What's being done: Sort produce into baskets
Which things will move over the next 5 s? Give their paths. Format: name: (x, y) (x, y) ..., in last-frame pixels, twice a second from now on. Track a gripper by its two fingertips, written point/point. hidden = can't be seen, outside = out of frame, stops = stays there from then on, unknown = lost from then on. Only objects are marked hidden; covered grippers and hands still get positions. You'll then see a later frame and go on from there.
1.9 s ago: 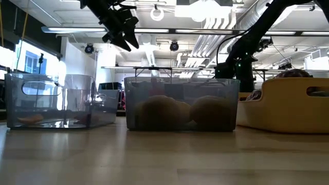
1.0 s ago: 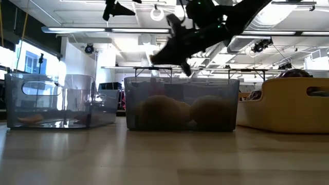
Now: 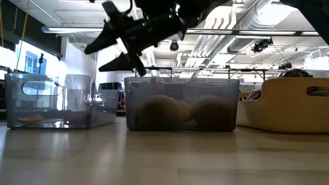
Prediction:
small red pepper: (75, 119) (68, 120) (62, 121) stops
long red pepper: hidden hidden hidden hidden hidden hidden hidden hidden (310, 36) (181, 18) (111, 48)
robot's left gripper: outside (111, 15)/(115, 4) (121, 20)/(125, 7) (126, 19)/(131, 6) (126, 19)/(131, 5) (126, 19)/(131, 6) (125, 21)/(130, 8) (126, 22)/(131, 9) (126, 20)/(131, 6) (131, 10)/outside (131, 9)/outside
robot's right gripper: (88, 54)/(101, 70) (153, 49)/(160, 63) outside outside outside outside outside outside outside (180, 19)/(180, 20) (98, 52)/(99, 52)

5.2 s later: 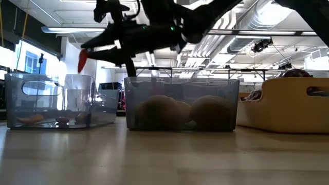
long red pepper: (82, 60) (58, 121) stops
plump orange pepper: hidden hidden hidden hidden hidden hidden (77, 91) (81, 60) (66, 116) (75, 119) (75, 119)
robot's left gripper: (130, 8)/outside (122, 8)/outside (105, 47)/(114, 41) (67, 91)/(76, 94) (63, 110)/(70, 115) (66, 118)/(68, 119) (84, 92)/(85, 92) (86, 48)/(86, 47) (80, 67)/(90, 61) (109, 63)/(119, 55) (112, 66)/(118, 62)
robot's right gripper: (84, 49)/(87, 55) (119, 58)/(124, 72) (203, 51)/(204, 63) (202, 45)/(202, 57) (198, 48)/(201, 59) (198, 50)/(201, 60) (201, 55)/(204, 64) (207, 65)/(209, 71) (207, 61)/(211, 68) (242, 95)/(254, 98) (260, 109)/(275, 110)

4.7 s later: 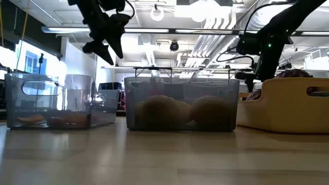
red-orange pepper: hidden hidden hidden hidden (156, 67) (98, 68) (88, 109) (87, 118) stops
robot's left gripper: (113, 64)/(121, 58) (112, 67)/(116, 63) (108, 69)/(113, 66) (115, 57)/(119, 54) (130, 43)/(134, 34) (134, 23)/(138, 10) (119, 19)/(124, 8) (104, 50)/(111, 44) (88, 101)/(95, 102) (89, 114)/(96, 115) (100, 103)/(100, 103)
robot's right gripper: (250, 100)/(263, 102) (263, 116)/(278, 117) (267, 122)/(274, 122) (213, 82)/(213, 83) (161, 71)/(161, 71) (91, 66)/(91, 66) (91, 64)/(100, 73) (152, 65)/(158, 72) (178, 53)/(185, 64) (183, 57)/(191, 68) (184, 52)/(192, 62)

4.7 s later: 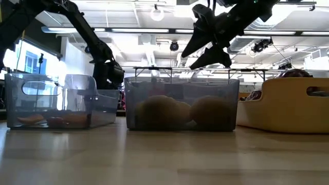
robot's left gripper: (91, 115)/(94, 116) (110, 77)/(110, 77) (74, 61)/(74, 60) (101, 51)/(107, 42) (103, 75)/(108, 76) (96, 97)/(97, 97) (95, 106)/(95, 106) (92, 108)/(92, 108) (87, 111)/(87, 111) (89, 115)/(89, 115) (94, 116)/(94, 116)
robot's right gripper: (183, 58)/(191, 69) (188, 53)/(195, 62) (198, 67)/(204, 71) (197, 68)/(203, 73) (193, 63)/(201, 71) (193, 56)/(202, 66) (193, 55)/(202, 65) (193, 56)/(203, 66) (194, 57)/(204, 66) stops

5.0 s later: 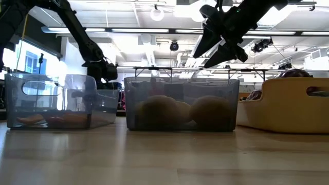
slender orange pepper: hidden hidden hidden hidden hidden hidden (98, 66) (77, 82) (72, 117) stops
robot's left gripper: (94, 116)/(94, 116) (103, 117)/(103, 117) (112, 99)/(112, 99) (105, 108)/(110, 108) (104, 115)/(112, 115) (110, 109)/(110, 109) (97, 64)/(97, 63) (88, 64)/(88, 56) (120, 15)/(120, 1) (110, 29)/(110, 28) (95, 35)/(95, 35)
robot's right gripper: (195, 59)/(205, 68) (195, 60)/(205, 68) (195, 62)/(204, 69) (195, 62)/(204, 70) (195, 62)/(205, 70) (195, 62)/(205, 70) (195, 63)/(205, 70) (190, 52)/(200, 64) (228, 20)/(233, 34) (251, 4)/(253, 16) (254, 6)/(254, 7)

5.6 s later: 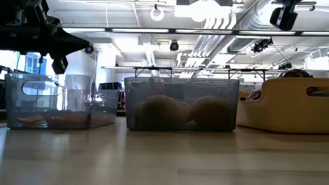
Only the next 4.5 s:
robot's right gripper: outside (255, 13)/(255, 13) (268, 20)/(268, 20) (263, 47)/(263, 47) stops

